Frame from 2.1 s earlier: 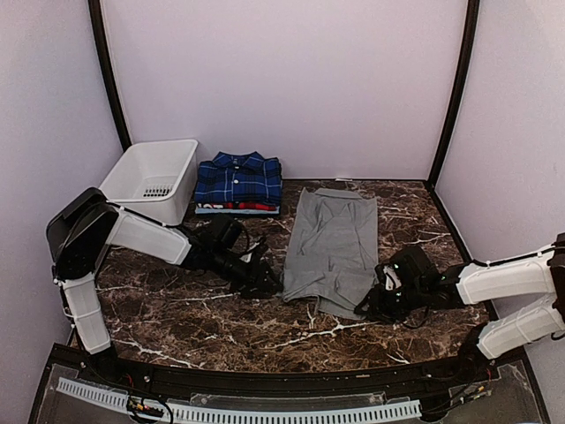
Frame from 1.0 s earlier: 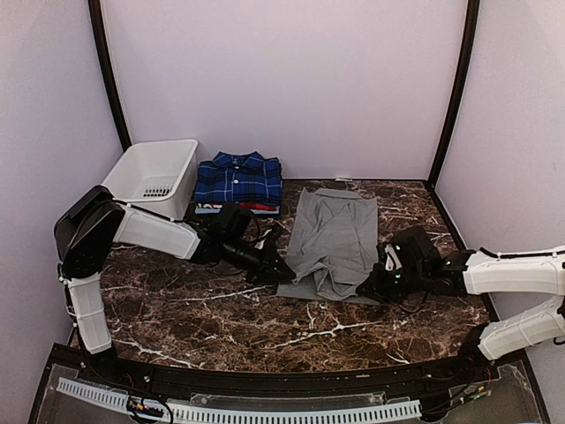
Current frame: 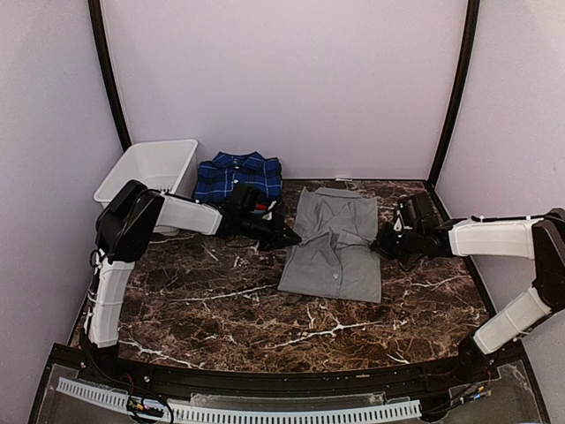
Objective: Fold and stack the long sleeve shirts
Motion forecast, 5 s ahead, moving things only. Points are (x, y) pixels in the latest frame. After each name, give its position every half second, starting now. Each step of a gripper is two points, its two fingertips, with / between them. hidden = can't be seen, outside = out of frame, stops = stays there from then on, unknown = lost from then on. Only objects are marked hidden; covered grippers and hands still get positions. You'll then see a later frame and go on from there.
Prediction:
grey button-up shirt: (334, 246) (334, 245) (334, 245) (334, 245) (331, 246) (326, 261) (323, 265) stops
robot's left gripper: (299, 242)/(300, 241) (292, 233)/(301, 226) (293, 234)/(300, 229) (310, 236)/(316, 233) (307, 243)/(313, 240) (299, 261)/(306, 259) (283, 263)/(291, 261) (275, 259)/(282, 257) (269, 247)/(277, 245) (269, 288)/(277, 287) (259, 311)/(267, 310)
robot's right gripper: (373, 246)/(373, 246) (365, 228)/(379, 235) (354, 239)/(362, 242) (360, 246)/(367, 249) (358, 249)/(364, 252) (356, 271)/(363, 274) (364, 271)/(371, 274) (363, 260)/(369, 262) (359, 267)/(363, 268) (367, 273)/(372, 275) (374, 308)/(381, 309)

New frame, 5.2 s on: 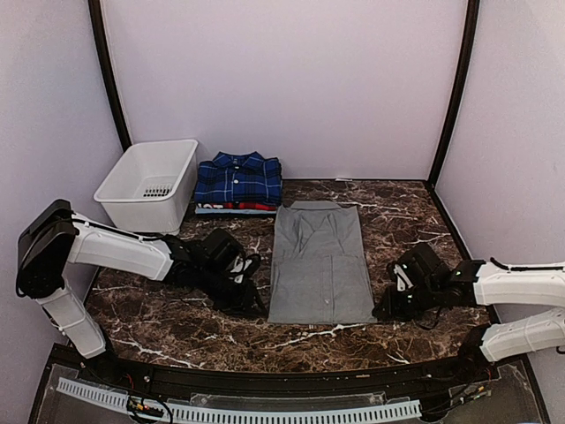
grey button-up shirt: (320, 265) (320, 265) (320, 265) (320, 265) (319, 274) (316, 281) (321, 265) (320, 254) (316, 268) (313, 282) (314, 270)
robot's left gripper: (258, 315)/(266, 314) (263, 317)/(271, 315) (263, 324)/(272, 322) (267, 323)/(273, 322) (267, 319)/(268, 319) (257, 324)/(258, 324) (269, 249)/(270, 249) (276, 235)/(276, 235) (262, 270)/(262, 270) (259, 257)/(259, 257) (270, 252)/(270, 252)
robot's right gripper: (373, 313)/(380, 314) (372, 321)/(379, 322) (370, 320)/(377, 321) (369, 320)/(374, 321) (371, 325)/(371, 325) (372, 321)/(372, 321) (373, 229)/(373, 229) (352, 231)/(352, 231) (351, 269)/(352, 269) (358, 247)/(358, 247) (348, 236)/(348, 236)

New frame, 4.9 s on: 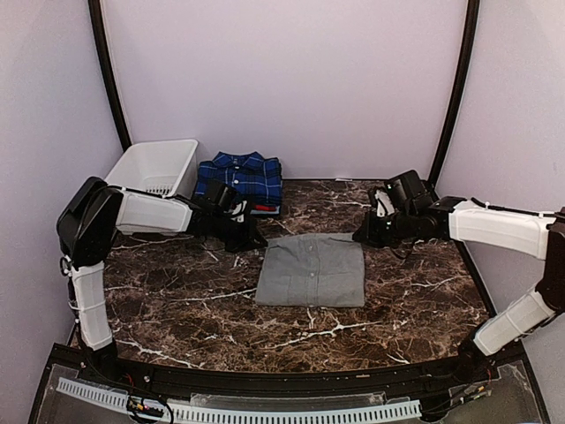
grey button-up shirt: (313, 271) (319, 267) (325, 262) (319, 261) (318, 256) (319, 254) (319, 253) (319, 252) (320, 254) stops
robot's left gripper: (266, 245)/(267, 245) (274, 250)/(274, 250) (276, 255)/(277, 255) (270, 231)/(271, 231) (265, 223)/(273, 219) (261, 221)/(273, 217) (278, 238)/(288, 234) (289, 264)/(299, 261) (286, 272)/(296, 270) (286, 271)/(295, 268) (282, 271)/(292, 268)
robot's right gripper: (353, 238)/(353, 238) (342, 222)/(342, 222) (352, 240)/(352, 240) (357, 239)/(357, 239) (356, 223)/(364, 226) (327, 225)/(341, 226) (311, 232)/(324, 232) (306, 230)/(319, 230) (310, 215)/(325, 215) (318, 258)/(333, 255) (317, 273)/(335, 269)

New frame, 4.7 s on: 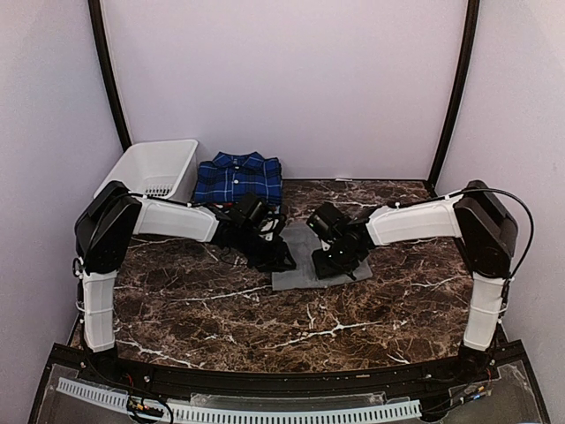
grey button-up shirt: (320, 256) (319, 256) (319, 256) (319, 256) (319, 256) (320, 257) (302, 269) (276, 275) (268, 273) (253, 260) (240, 250)
robot's left gripper: (285, 270)/(295, 267) (278, 266)/(288, 263) (266, 265)/(276, 261) (265, 268)/(277, 263) (271, 268)/(281, 263) (280, 268)/(281, 268) (266, 276)/(267, 276) (233, 271)/(233, 271) (229, 266)/(230, 266) (233, 239)/(234, 239) (250, 226)/(251, 225)
robot's right gripper: (317, 272)/(334, 268) (327, 261)/(344, 259) (344, 281)/(360, 280) (346, 267)/(364, 267) (347, 256)/(365, 256) (347, 254)/(366, 254) (344, 256)/(363, 256) (325, 264)/(335, 263) (315, 283)/(323, 281) (285, 279)/(293, 278) (239, 276)/(246, 277)

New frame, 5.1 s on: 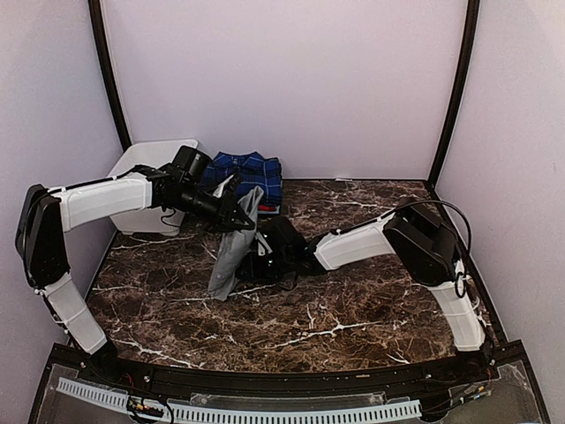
grey button-up shirt: (238, 248) (244, 248) (247, 250) (257, 248) (264, 248) (266, 248) (283, 265) stops
robot's left gripper: (254, 228)/(254, 228) (262, 236)/(262, 236) (262, 237)/(262, 236) (281, 230)/(282, 229) (293, 239)/(293, 238) (296, 237)/(296, 237) (326, 254)/(336, 249) (271, 232)/(286, 225) (231, 267)/(248, 260) (230, 271)/(246, 264) (247, 261)/(248, 260)
robot's right gripper: (236, 276)/(243, 277) (245, 272)/(253, 275) (259, 271)/(264, 273) (236, 257)/(240, 259) (253, 244)/(258, 249) (280, 228)/(290, 238) (332, 208)/(347, 220) (327, 245)/(345, 249) (321, 258)/(337, 259) (319, 263)/(333, 262) (324, 261)/(324, 261)

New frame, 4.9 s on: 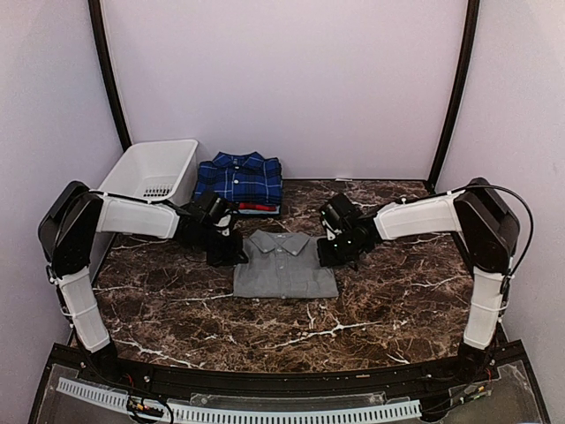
grey button-up shirt: (284, 266) (298, 278) (303, 281) (304, 282) (305, 280) (335, 276) (348, 274) (360, 273) (371, 271) stops
robot's left gripper: (247, 262)/(248, 261) (245, 271)/(254, 269) (243, 271)/(252, 268) (255, 268)/(260, 266) (253, 277)/(261, 275) (243, 255)/(256, 251) (240, 246)/(253, 241) (243, 239)/(255, 230) (240, 235)/(247, 221) (240, 226)/(243, 215) (243, 218)/(244, 214)
robot's right gripper: (323, 261)/(324, 261) (338, 268)/(338, 268) (343, 269)/(358, 268) (294, 273)/(318, 268) (293, 285)/(323, 277) (323, 283)/(353, 275) (355, 276)/(385, 270) (358, 257)/(388, 253) (355, 217)/(384, 218) (366, 199)/(393, 201) (368, 198)/(396, 198)

